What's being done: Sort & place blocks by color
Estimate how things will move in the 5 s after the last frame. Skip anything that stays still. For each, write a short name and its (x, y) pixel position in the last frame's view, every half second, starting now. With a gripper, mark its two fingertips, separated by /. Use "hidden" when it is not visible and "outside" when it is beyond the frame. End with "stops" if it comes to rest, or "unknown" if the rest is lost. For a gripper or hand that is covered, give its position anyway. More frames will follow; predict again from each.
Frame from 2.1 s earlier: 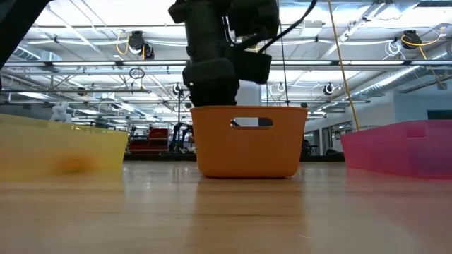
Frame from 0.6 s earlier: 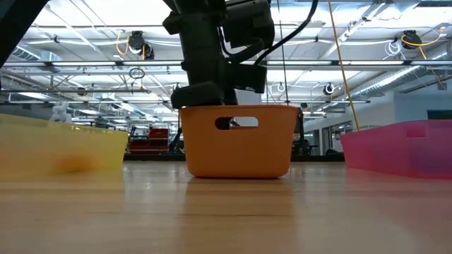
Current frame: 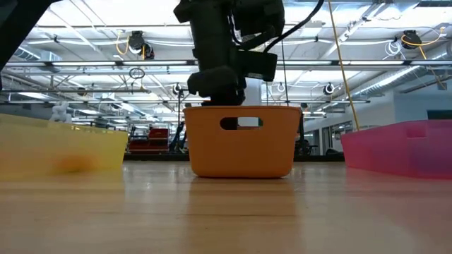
orange plastic basket: (242, 142) (242, 142) (238, 138) (235, 141) (234, 142) (234, 142) (234, 142) (233, 142) (232, 142) (225, 141) (221, 139)
robot's left gripper: (235, 147)/(235, 147) (231, 144)/(228, 145) (233, 158)/(222, 168) (237, 135)/(226, 142) (236, 139)/(227, 142) (232, 153)/(226, 158) (236, 160)/(230, 166) (235, 163)/(226, 169) (220, 161)/(213, 166) (235, 143)/(215, 154) (236, 146)/(210, 155)
robot's right gripper: outside outside outside outside (319, 12)/(324, 2) (316, 15)/(323, 5) stops

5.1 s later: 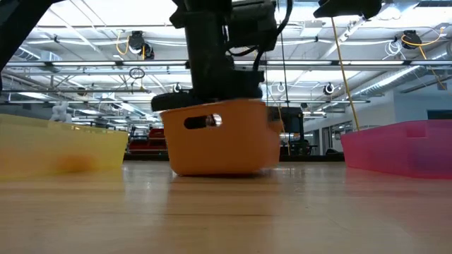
orange plastic basket: (220, 138) (215, 135) (209, 132) (213, 141) stops
blue block: hidden hidden hidden hidden (309, 73) (351, 43) (368, 59) (377, 88) (383, 105) hidden hidden
robot's left gripper: (234, 150)/(207, 158) (227, 163)/(200, 172) (215, 164)/(201, 168) (220, 138)/(208, 142) (292, 95)/(290, 99) (358, 36)/(364, 31) (379, 45)/(389, 38) (386, 60)/(396, 55) (377, 73)/(402, 59) (352, 61)/(366, 52) (243, 74)/(243, 72)
robot's right gripper: (315, 15)/(320, 6) (315, 15)/(320, 6) (315, 15)/(320, 6) (315, 15)/(320, 6) outside outside outside outside outside outside outside

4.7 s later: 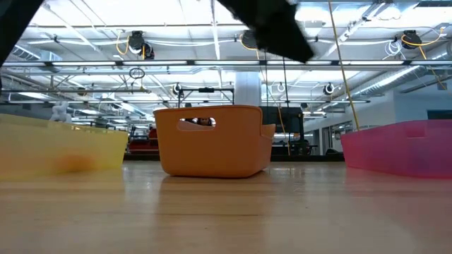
robot's left gripper: (313, 60)/(320, 55) (217, 77)/(216, 76) (196, 71)/(194, 72) (196, 66)/(195, 65) (178, 43)/(176, 37) (173, 37)/(171, 30) (173, 36)/(171, 28) (166, 46)/(163, 39) (165, 54)/(162, 48) (167, 56)/(163, 50) (173, 56)/(170, 51)
robot's right gripper: outside outside (328, 22)/(318, 40) (404, 8)/(381, 49) outside/(434, 38) outside outside outside outside (304, 77)/(299, 81) (229, 83)/(230, 86)

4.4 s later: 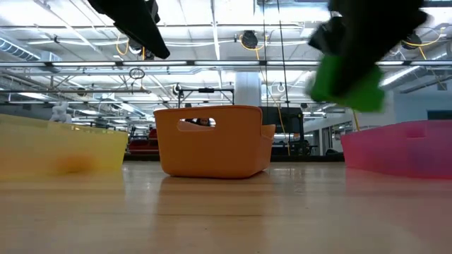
orange plastic basket: (213, 142) (213, 142) (213, 142) (213, 142) (213, 142) (217, 141) (223, 140) (225, 140) stops
robot's left gripper: (167, 55)/(163, 50) (173, 56)/(170, 51) (161, 75)/(160, 74) (158, 110)/(158, 113) (163, 133)/(164, 136) (170, 132)/(171, 133) (179, 124)/(180, 124) (177, 126)/(178, 126) (162, 136)/(162, 138) (179, 129)/(181, 130) (163, 137)/(163, 139)
robot's right gripper: (344, 101)/(333, 105) (231, 74)/(231, 78) (217, 80)/(225, 88) (267, 115)/(274, 114) (291, 148)/(298, 139) (271, 158)/(280, 149) (266, 156)/(275, 148) (268, 157)/(277, 149) (275, 161)/(283, 152) (274, 160)/(283, 152) (291, 158)/(298, 149)

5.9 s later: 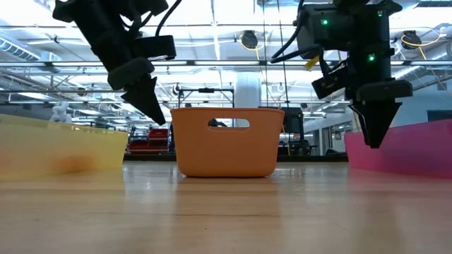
robot's left gripper: (164, 123)/(165, 125) (146, 133)/(145, 135) (115, 136)/(116, 140) (123, 128)/(123, 132) (145, 94)/(147, 94) (144, 90)/(145, 91) (164, 74)/(165, 73) (191, 39)/(192, 35) (170, 14)/(170, 14) (119, 28)/(119, 28) (105, 52)/(105, 52)
robot's right gripper: (380, 143)/(376, 140) (363, 131)/(356, 129) (355, 118)/(351, 118) (359, 115)/(353, 116) (350, 108)/(345, 110) (409, 132)/(397, 132) (346, 81)/(340, 90) (305, 47)/(301, 58) (302, 26)/(302, 27) (336, 26)/(336, 26) (357, 41)/(357, 41)

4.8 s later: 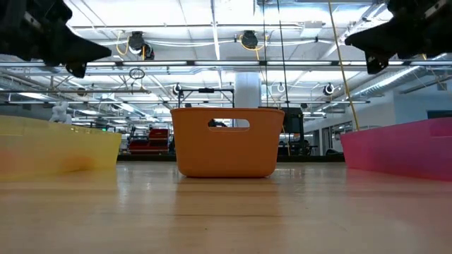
robot's left gripper: (109, 49)/(109, 49) (98, 57)/(98, 57) (99, 64)/(99, 64) (101, 59)/(101, 59) stops
robot's right gripper: (350, 35)/(350, 35) (365, 48)/(365, 48) (366, 55)/(366, 55) (359, 61)/(359, 61) stops

